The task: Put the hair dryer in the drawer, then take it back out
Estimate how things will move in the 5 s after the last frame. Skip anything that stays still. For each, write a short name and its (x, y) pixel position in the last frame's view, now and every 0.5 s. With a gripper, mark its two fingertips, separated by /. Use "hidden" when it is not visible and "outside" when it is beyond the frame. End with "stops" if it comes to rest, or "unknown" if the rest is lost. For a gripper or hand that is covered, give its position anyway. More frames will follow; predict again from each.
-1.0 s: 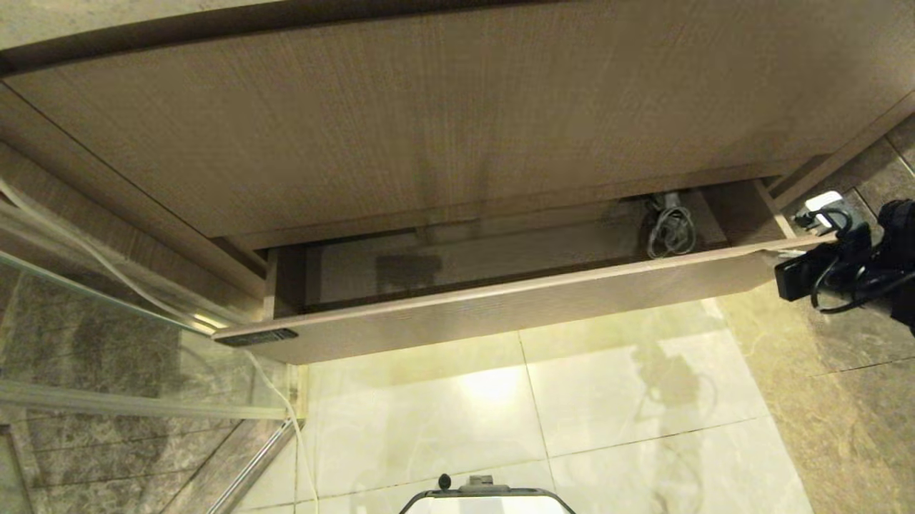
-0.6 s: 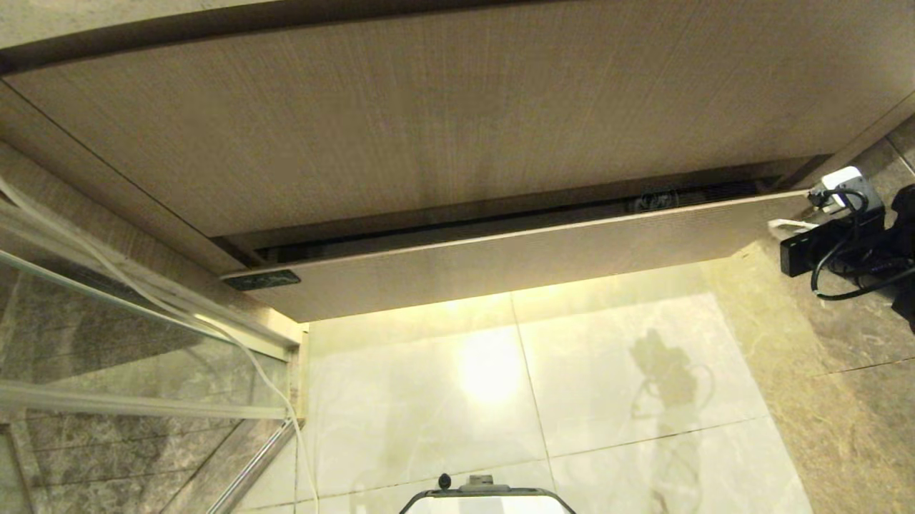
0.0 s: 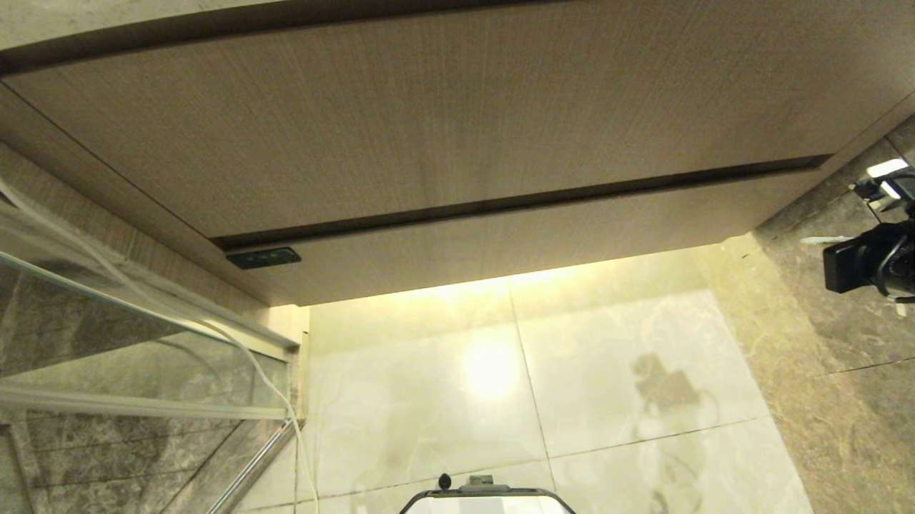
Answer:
robot's right gripper: (807, 234)/(809, 233) (879, 309)/(881, 308) (913, 419)/outside outside outside outside stops

